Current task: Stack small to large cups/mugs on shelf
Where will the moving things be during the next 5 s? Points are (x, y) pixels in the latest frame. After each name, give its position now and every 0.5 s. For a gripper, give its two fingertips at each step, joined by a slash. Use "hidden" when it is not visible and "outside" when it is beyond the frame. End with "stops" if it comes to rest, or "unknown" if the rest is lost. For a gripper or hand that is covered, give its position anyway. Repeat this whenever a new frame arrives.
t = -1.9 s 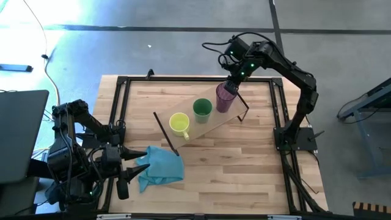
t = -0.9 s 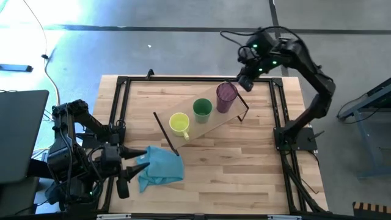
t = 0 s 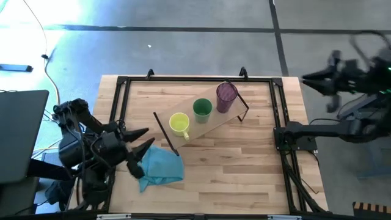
robot's left gripper: (150, 129)/(155, 137) (162, 127)/(168, 135) (161, 117)/(168, 125) (153, 104)/(161, 111) (150, 104)/(156, 110) (160, 120)/(164, 122) (176, 120)/(174, 120) (166, 167)/(156, 181) (179, 162)/(174, 173) (158, 147)/(152, 158) (154, 138)/(148, 147)
robot's right gripper: (298, 81)/(298, 78) (324, 100)/(324, 97) (327, 105)/(328, 102) (291, 98)/(291, 95) (277, 99)/(276, 96) (280, 101)/(279, 98) (277, 101)/(277, 99) (277, 102)/(276, 99) (276, 103)/(275, 100) (276, 103)/(275, 100) (272, 102)/(271, 99)

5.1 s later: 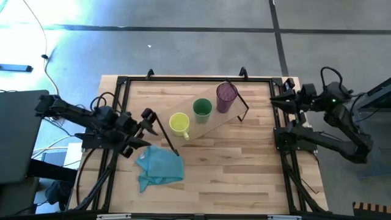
robot's left gripper: (157, 136)/(151, 145) (161, 116)/(158, 123) (153, 109)/(150, 116) (153, 113)/(152, 120) (145, 111)/(143, 118) (147, 112)/(146, 119) (147, 110)/(146, 116) (147, 110)/(146, 117) (147, 110)/(146, 117) (146, 111)/(145, 118) (141, 105)/(140, 112)
robot's right gripper: (270, 101)/(269, 99) (262, 107)/(262, 104) (266, 111)/(266, 108) (266, 114)/(265, 111) (267, 117)/(266, 114) (262, 118)/(261, 116) (257, 118)/(256, 115) (256, 120)/(255, 118) (255, 122)/(254, 120) (254, 122)/(253, 120) (251, 123)/(251, 121)

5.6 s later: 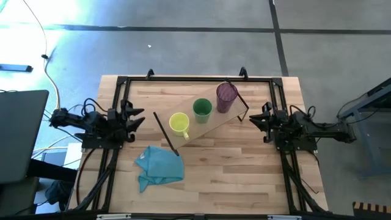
robot's left gripper: (144, 110)/(145, 117) (145, 115)/(146, 123) (143, 116)/(143, 125) (151, 114)/(152, 121) (154, 115)/(154, 123) (156, 120)/(157, 127) (159, 124)/(159, 131) (158, 120)/(158, 127) (155, 122)/(154, 129) (156, 124)/(155, 132) (156, 128)/(154, 135)
robot's right gripper: (249, 119)/(249, 117) (249, 121)/(249, 118) (249, 121)/(249, 118) (248, 122)/(248, 120) (247, 123)/(247, 120) (245, 124)/(245, 122) (245, 126)/(245, 124) stops

